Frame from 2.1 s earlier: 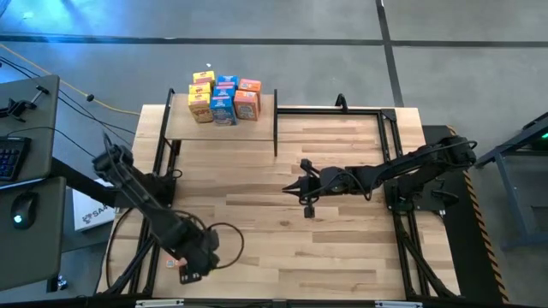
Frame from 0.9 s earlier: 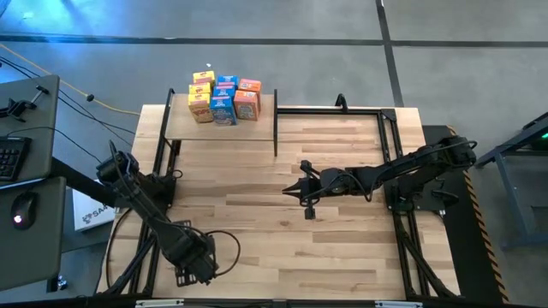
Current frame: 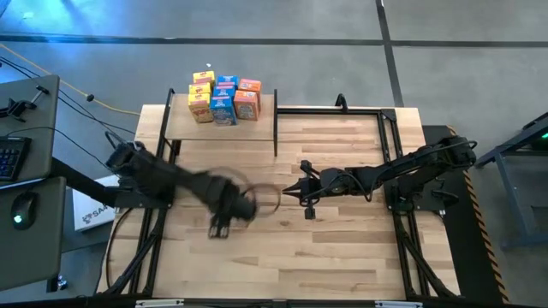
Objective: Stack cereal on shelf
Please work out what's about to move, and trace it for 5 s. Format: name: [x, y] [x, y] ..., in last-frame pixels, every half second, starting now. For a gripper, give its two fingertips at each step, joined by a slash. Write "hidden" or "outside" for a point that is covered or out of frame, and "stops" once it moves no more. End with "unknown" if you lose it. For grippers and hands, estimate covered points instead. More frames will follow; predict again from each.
orange cereal box: [240, 216] [258, 168] [256, 169] [256, 169] [256, 168] [257, 168] [259, 167] [259, 165] [256, 153] [253, 130] [251, 112]
robot's left gripper: [223, 209]/[222, 220] [249, 166]/[250, 176] [249, 163]/[249, 172] [249, 165]/[249, 174] [251, 163]/[251, 173] [254, 160]/[253, 175] [257, 158]/[260, 173] [257, 161]/[260, 170] [257, 141]/[256, 149] [249, 111]/[250, 119] [246, 108]/[247, 115]

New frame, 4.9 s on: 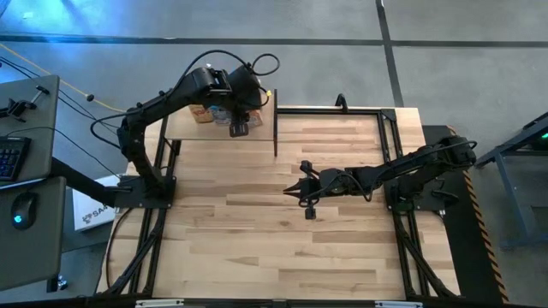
robot's left gripper: [247, 108]/[247, 116] [246, 107]/[247, 116] [245, 102]/[246, 117] [256, 115]/[257, 123] [269, 117]/[269, 117] [261, 113]/[261, 113] [252, 128]/[252, 128] [246, 122]/[246, 122] [242, 142]/[242, 142] [236, 159]/[236, 159] [228, 154]/[228, 154]
robot's right gripper: [283, 193]/[283, 192] [283, 193]/[283, 192] [283, 193]/[283, 192] [283, 193]/[283, 192] [284, 194]/[284, 193] [284, 194]/[284, 193] [284, 194]/[284, 193] [284, 193]/[284, 192] [283, 191]/[283, 190] [288, 172]/[288, 172] [304, 155]/[304, 154]

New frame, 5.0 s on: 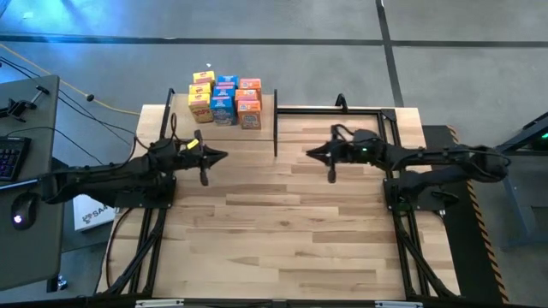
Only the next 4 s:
robot's left gripper: [228, 154]/[228, 154] [221, 154]/[221, 155] [214, 154]/[214, 154] [217, 156]/[217, 156] stops
robot's right gripper: [304, 155]/[304, 154] [336, 150]/[336, 149] [346, 153]/[346, 152] stops

